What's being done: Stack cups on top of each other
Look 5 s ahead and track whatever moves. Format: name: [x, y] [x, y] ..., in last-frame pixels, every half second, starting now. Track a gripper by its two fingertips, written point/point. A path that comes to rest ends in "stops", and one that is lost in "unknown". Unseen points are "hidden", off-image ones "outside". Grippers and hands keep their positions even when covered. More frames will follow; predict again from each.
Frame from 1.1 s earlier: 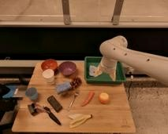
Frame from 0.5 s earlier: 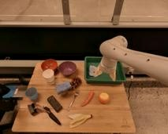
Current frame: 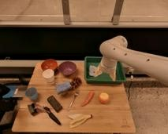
robot's right gripper: [97, 77]/[114, 80] [97, 77]/[114, 80] [97, 77]/[114, 80] [96, 76]/[114, 79] [82, 71]/[99, 72] [62, 72]/[79, 71] [54, 75]/[71, 72] [54, 75]/[71, 72] [43, 79]/[59, 73] [33, 88]/[50, 80] [33, 89]/[50, 80]

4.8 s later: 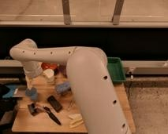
blue cup: [32, 94] [32, 94] [32, 94] [32, 94] [33, 93] [34, 92] [31, 90] [23, 83] [29, 71] [39, 67] [44, 69]
robot's right gripper: [34, 89]/[50, 80] [31, 90]/[48, 82] [30, 92]/[46, 85] [32, 94]/[48, 88] [35, 93]/[49, 88] [41, 91]/[45, 89] [39, 89]/[40, 88] [32, 83]/[33, 82] [35, 71]/[36, 70] [46, 65]/[47, 65] [49, 69]/[55, 69]

